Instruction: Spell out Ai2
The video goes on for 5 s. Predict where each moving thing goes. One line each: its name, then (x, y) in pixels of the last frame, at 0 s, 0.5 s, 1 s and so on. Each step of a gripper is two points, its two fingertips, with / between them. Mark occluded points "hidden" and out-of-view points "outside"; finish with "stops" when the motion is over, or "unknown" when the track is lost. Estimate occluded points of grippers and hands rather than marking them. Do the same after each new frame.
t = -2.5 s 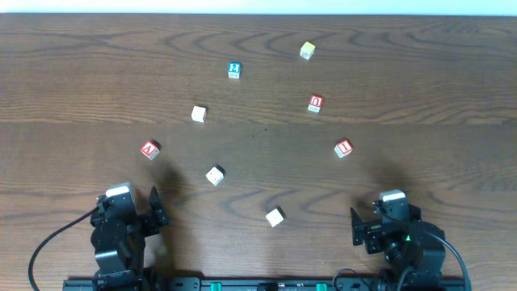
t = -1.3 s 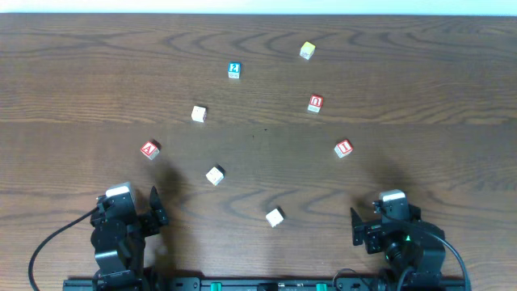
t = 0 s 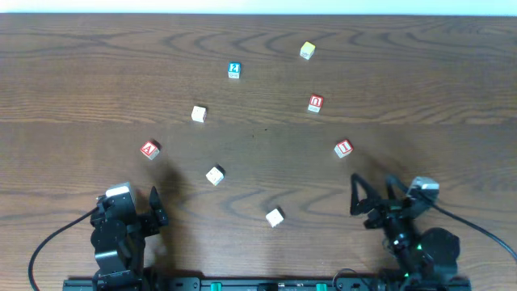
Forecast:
robot's right gripper: (354, 176)/(384, 177) (369, 135)/(403, 140) (355, 115)/(389, 107) (330, 148)/(357, 130) (332, 157)/(355, 144) (332, 151)/(349, 143) (336, 158)/(349, 151) (338, 152)/(346, 148) (311, 129)/(319, 126) (261, 116)/(270, 117) (263, 125)/(273, 126)

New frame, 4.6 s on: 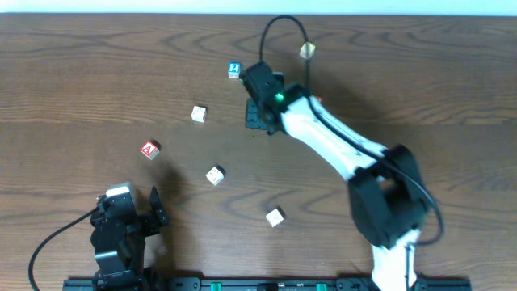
robot's left gripper: (117, 189)/(158, 183) (117, 189)/(158, 183) (117, 189)/(158, 183) (117, 189)/(158, 183) (117, 189)/(158, 183) (117, 189)/(158, 183) (125, 189)/(162, 180) (136, 182)/(166, 172) (131, 159)/(166, 150) (135, 150)/(172, 144) (139, 141)/(177, 143)
robot's right gripper: (258, 118)/(268, 119) (264, 124)/(273, 125) (263, 131)/(272, 132) (261, 131)/(274, 132) (252, 131)/(278, 133) (240, 80)/(277, 77) (244, 68)/(284, 56) (241, 63)/(280, 46) (237, 34)/(277, 18) (288, 46)/(327, 41) (323, 53)/(370, 41)

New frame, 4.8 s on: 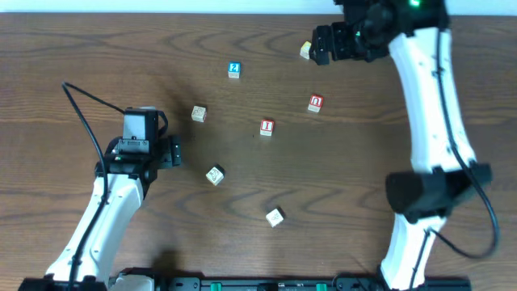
robot's left gripper: (136, 139)/(175, 138) (140, 134)/(177, 141) (135, 132)/(170, 146) (146, 139)/(168, 151) (150, 138)/(166, 147) (153, 140)/(164, 146) (162, 123)/(171, 125) (231, 91)/(240, 94) (248, 116)/(257, 117) (248, 120)/(257, 121) (251, 117)/(260, 118)
robot's right gripper: (311, 54)/(352, 49) (328, 89)/(372, 75) (339, 136)/(383, 121) (339, 134)/(383, 118) (338, 132)/(383, 116) (339, 129)/(384, 114) (341, 113)/(388, 98) (343, 107)/(390, 93) (343, 112)/(390, 98) stops

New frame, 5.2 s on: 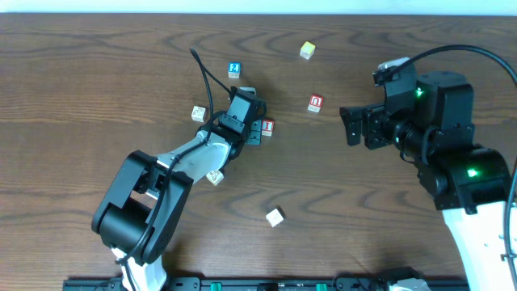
robot's left gripper: (251, 117)/(260, 118) (252, 121)/(261, 123) (251, 118)/(265, 120) (251, 114)/(267, 116) (240, 58)/(260, 59) (232, 43)/(255, 47) (226, 50)/(249, 53) (229, 60)/(251, 63) (231, 60)/(249, 62) (236, 61)/(246, 62) (243, 65)/(252, 66)
robot's right gripper: (341, 110)/(388, 98) (341, 109)/(388, 97) (341, 109)/(388, 97) (341, 109)/(388, 97) (341, 109)/(388, 97) (339, 107)/(385, 95) (339, 107)/(385, 95) (339, 108)/(385, 96) (339, 108)/(385, 96) (339, 109)/(385, 97) (355, 101)/(403, 93)

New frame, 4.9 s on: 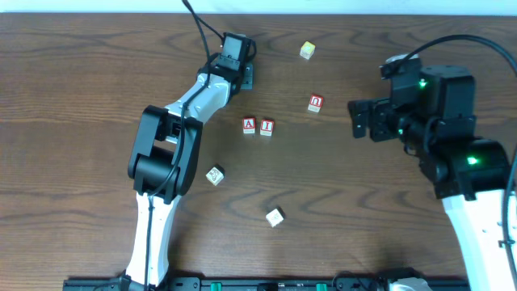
robot's left gripper: (240, 65)/(249, 66) (288, 64)/(298, 67) (289, 103)/(299, 106) (295, 113)/(304, 117) (292, 119)/(301, 121) (290, 124)/(298, 126) (290, 124)/(299, 126) (288, 122)/(302, 126) (288, 97)/(302, 100) (225, 57)/(226, 57) (221, 105)/(222, 105)
robot's right gripper: (351, 104)/(398, 95) (379, 104)/(434, 95) (376, 122)/(430, 113) (373, 120)/(426, 110) (369, 117)/(421, 107) (368, 117)/(419, 108) (368, 116)/(419, 107) (368, 116)/(419, 107) (368, 116)/(419, 107) (374, 130)/(374, 130) (325, 138)/(325, 138)

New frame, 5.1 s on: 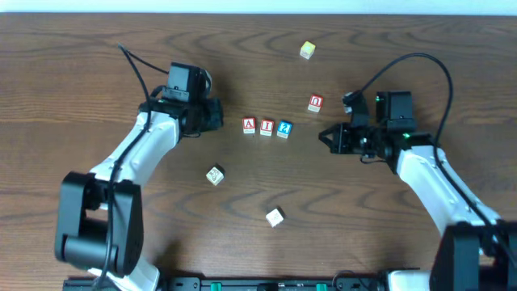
robot's left gripper: (225, 110)/(226, 110) (234, 114)/(235, 114) (238, 112)/(239, 112) (243, 116)/(243, 116) (244, 114)/(245, 114) (248, 115)/(248, 115) (250, 114)/(251, 114) (254, 119)/(255, 118) stops
robot's right gripper: (320, 136)/(320, 136) (307, 132)/(307, 132) (297, 133)/(297, 133) (296, 134)/(296, 134) (291, 129)/(291, 129) (286, 132)/(286, 132) stops

